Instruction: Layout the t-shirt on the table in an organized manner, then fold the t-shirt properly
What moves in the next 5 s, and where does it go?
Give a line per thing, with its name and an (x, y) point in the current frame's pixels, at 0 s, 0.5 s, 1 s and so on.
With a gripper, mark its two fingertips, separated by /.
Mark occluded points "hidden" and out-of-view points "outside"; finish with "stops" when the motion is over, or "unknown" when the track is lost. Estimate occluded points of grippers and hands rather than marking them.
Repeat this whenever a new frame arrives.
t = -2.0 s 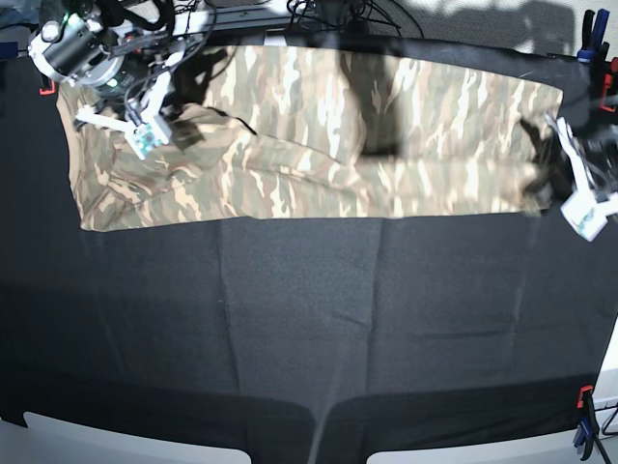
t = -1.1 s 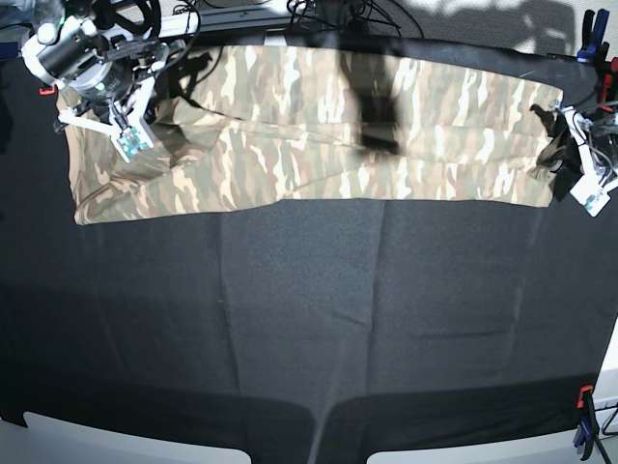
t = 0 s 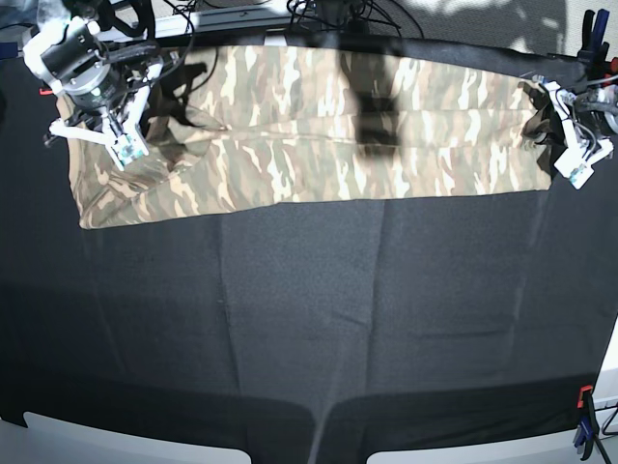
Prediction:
robot's left gripper: (525, 135)/(525, 134) (534, 152)/(534, 152) (525, 149)/(525, 149) (536, 161)/(521, 152) (543, 156)/(528, 148) (554, 161)/(538, 154) (552, 164)/(535, 158) (582, 191)/(546, 178) (541, 196)/(510, 182) (555, 192)/(534, 189) (557, 169)/(536, 165)
robot's right gripper: (139, 137)/(138, 137) (137, 154)/(136, 155) (137, 163)/(136, 163) (153, 165)/(128, 178) (161, 226)/(134, 238) (155, 241)/(126, 256) (45, 233)/(18, 232) (18, 231)/outside (22, 230)/outside (72, 169)/(48, 170) (108, 122)/(84, 125)

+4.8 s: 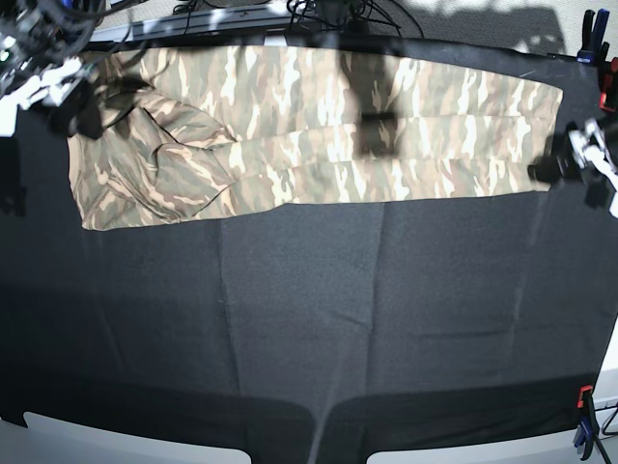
camouflage t-shirt: (294, 130) (294, 130) (294, 130) (294, 130) (294, 130) (294, 130) (298, 134) (330, 142) (343, 144) (325, 141) (307, 138)
robot's left gripper: (557, 171)/(536, 169) (557, 143)/(535, 139) (532, 148)/(516, 147) (541, 148)/(522, 144) (532, 147)/(511, 143) (524, 142)/(511, 140) (529, 155)/(528, 155) (575, 196)/(573, 196) (567, 199)/(565, 199) (486, 201)/(483, 200) (400, 177)/(397, 176)
robot's right gripper: (96, 131)/(73, 132) (142, 111)/(115, 120) (167, 110)/(140, 121) stops

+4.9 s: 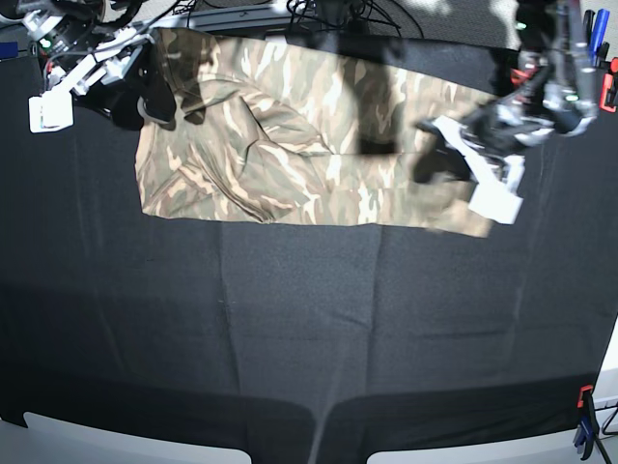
robot's left gripper: (410, 180)/(407, 179) (373, 168)/(370, 167) (374, 174)/(372, 172) (365, 173)/(360, 171) (369, 176)/(342, 159) stops
robot's right gripper: (167, 110)/(140, 121) (167, 110)/(140, 121) (167, 110)/(140, 121) (167, 110)/(140, 121) (167, 111)/(139, 121) (116, 159)/(77, 165) (117, 175)/(90, 171) (140, 186)/(116, 181) (192, 181)/(168, 182) (215, 178)/(191, 181) (223, 170)/(220, 171)

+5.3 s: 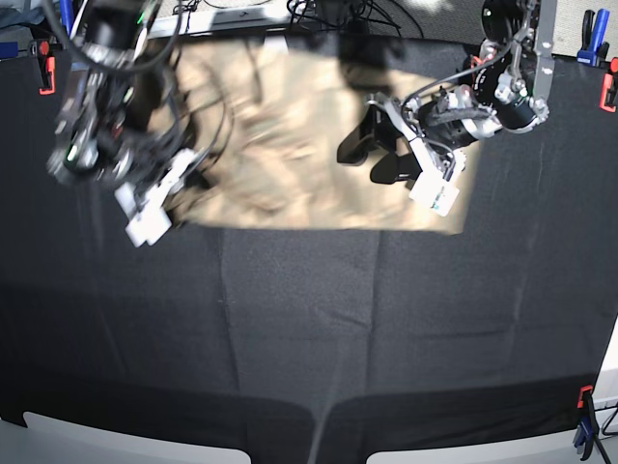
camouflage t-shirt: (297, 142) (228, 178) (159, 214) (165, 223) (200, 223) (228, 221) (237, 224) (246, 227) (251, 229) (255, 230) (267, 230)
robot's left gripper: (369, 176)/(342, 158) (369, 176)/(342, 158) (369, 176)/(342, 158) (369, 176)/(342, 158) (370, 168)/(343, 151) (370, 168)/(343, 151) (368, 157)/(342, 140) (319, 158)/(297, 135) (240, 165)/(214, 139) (277, 167)/(252, 151) (339, 216)/(315, 200)
robot's right gripper: (194, 188)/(191, 189) (87, 255)/(84, 256) (71, 265)/(68, 265) (132, 279)/(129, 279) (233, 290)/(229, 290) (271, 290)/(246, 295) (330, 308)/(307, 317) (257, 359)/(231, 364) (214, 343)/(193, 344) (212, 305)/(194, 305) (227, 267)/(209, 271)

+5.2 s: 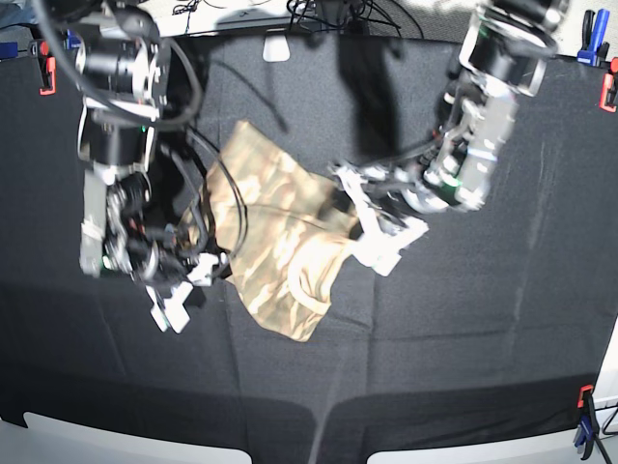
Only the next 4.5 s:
camouflage t-shirt: (271, 230) (293, 211) (299, 190) (304, 194) stops
robot's left gripper: (364, 229)/(339, 214) (381, 241)/(356, 224) (387, 241)/(363, 224) (404, 269)/(379, 248) (476, 242)/(446, 228) (517, 123)/(488, 106) outside outside outside outside
robot's right gripper: (235, 256)/(218, 259) (254, 195)/(236, 201) (256, 175)/(236, 184) (217, 199)/(194, 207) (192, 171)/(167, 182) (131, 87)/(106, 95) outside outside outside outside

